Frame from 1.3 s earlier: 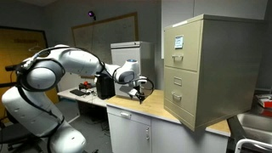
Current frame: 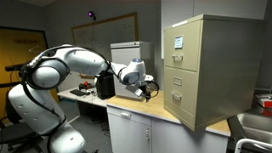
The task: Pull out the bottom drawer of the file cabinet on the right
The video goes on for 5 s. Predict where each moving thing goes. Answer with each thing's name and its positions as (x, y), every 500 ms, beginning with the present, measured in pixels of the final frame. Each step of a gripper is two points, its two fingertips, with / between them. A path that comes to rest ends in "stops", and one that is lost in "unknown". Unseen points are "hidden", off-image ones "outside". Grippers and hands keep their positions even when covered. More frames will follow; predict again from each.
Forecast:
beige metal file drawer: (179, 88) (179, 88) (179, 88) (179, 88) (179, 88) (179, 88) (179, 88) (178, 90) (175, 92) (172, 94) (169, 96)
gripper: (147, 101)/(139, 96) (158, 95)/(150, 89) (171, 93)/(165, 85) (179, 96)/(174, 87) (180, 104)/(176, 94) (178, 99)/(177, 96) (178, 99)/(178, 98) (176, 100)/(176, 100) (169, 102)/(169, 102) (161, 104)/(161, 104) (152, 107)/(152, 106)

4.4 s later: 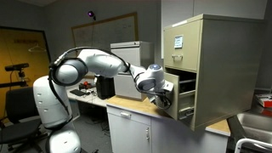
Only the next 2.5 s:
beige metal file drawer: (173, 93) (170, 95) (167, 97) stops
gripper: (163, 104)/(163, 103) (154, 106)/(154, 106) (146, 108)/(146, 107) (145, 109)/(145, 107) (148, 112)/(145, 106) (147, 102)/(141, 95)

